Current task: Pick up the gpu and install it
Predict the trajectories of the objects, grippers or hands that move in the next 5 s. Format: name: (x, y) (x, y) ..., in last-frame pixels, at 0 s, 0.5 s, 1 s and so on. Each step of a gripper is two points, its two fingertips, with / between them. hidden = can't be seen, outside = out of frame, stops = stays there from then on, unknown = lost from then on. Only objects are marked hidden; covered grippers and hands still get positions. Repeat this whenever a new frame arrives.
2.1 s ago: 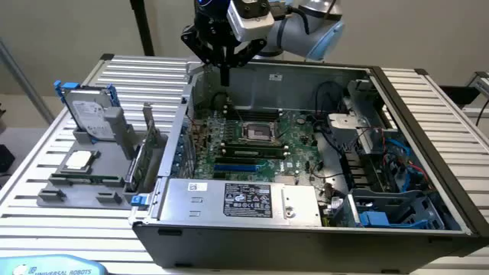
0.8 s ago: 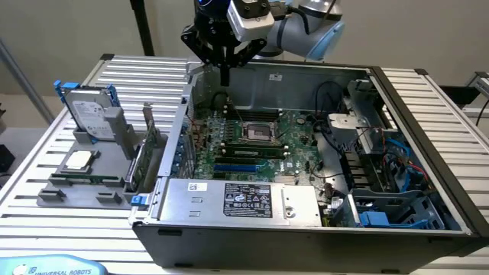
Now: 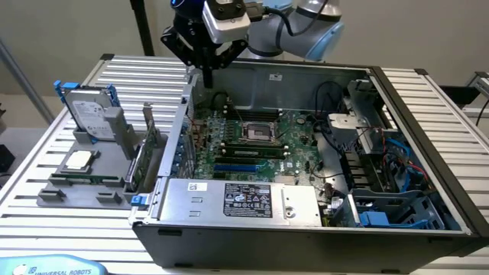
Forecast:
gripper: (209, 85)/(208, 85) (195, 87)/(195, 87) (181, 89)/(181, 89) (168, 92)/(168, 92) (155, 96)/(154, 96) (142, 100)/(142, 100) (130, 104)/(129, 104) (120, 108)/(119, 108) stops

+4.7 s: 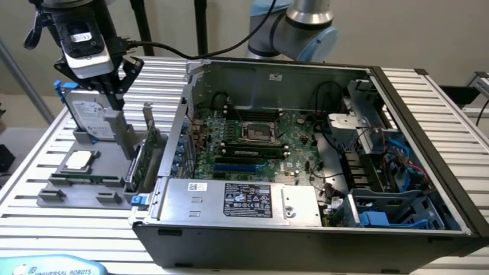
gripper: (119, 108)/(119, 108) (120, 108)/(119, 108) (126, 108)/(113, 108) (131, 108)/(107, 107) (133, 111)/(108, 110) (135, 115)/(111, 114) (138, 119)/(114, 118) (142, 123)/(118, 122) (146, 126)/(123, 125) (148, 130)/(124, 129) (148, 135)/(125, 134)

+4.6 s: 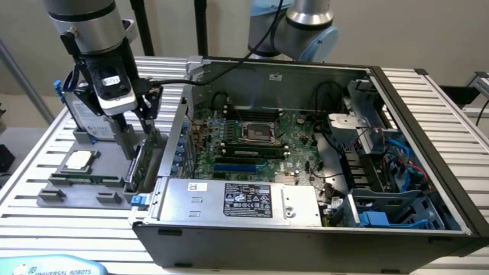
gripper: (148, 131)/(125, 130) (148, 136)/(126, 134) (149, 139)/(127, 138) (149, 143)/(127, 141) (149, 147)/(128, 145) (150, 150)/(129, 148) (151, 153)/(130, 151) stops

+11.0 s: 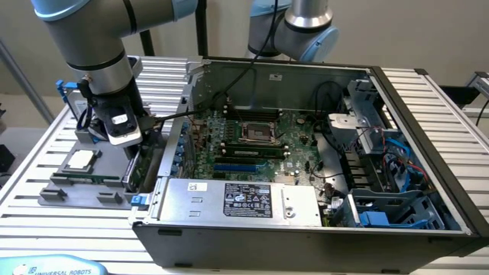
green graphics card: (142, 157) (142, 157) (141, 155) (140, 153) (137, 146) (134, 138) (131, 131) (128, 124) (132, 115) (138, 106) (144, 96)
gripper: (144, 154)/(136, 154) (144, 154)/(136, 154) (144, 154)/(136, 154) (142, 149)/(134, 148) (140, 141)/(131, 141) (137, 133)/(128, 132) (134, 124)/(125, 124) (133, 115)/(123, 114) (132, 105)/(122, 105) (137, 95)/(126, 94) (147, 83)/(136, 83)

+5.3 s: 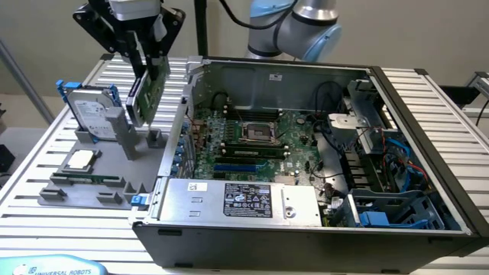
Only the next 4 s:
green graphics card: (147, 91) (161, 88) (174, 88) (188, 90) (205, 93) (222, 97) (237, 101) (251, 104) (262, 107)
gripper: (154, 76)/(143, 76) (168, 71)/(156, 71) (183, 72)/(172, 71) (199, 74)/(187, 74) (214, 79)/(203, 78) (230, 83)/(218, 83) (244, 87)/(233, 87) (258, 91)/(248, 91) (269, 95)/(258, 94)

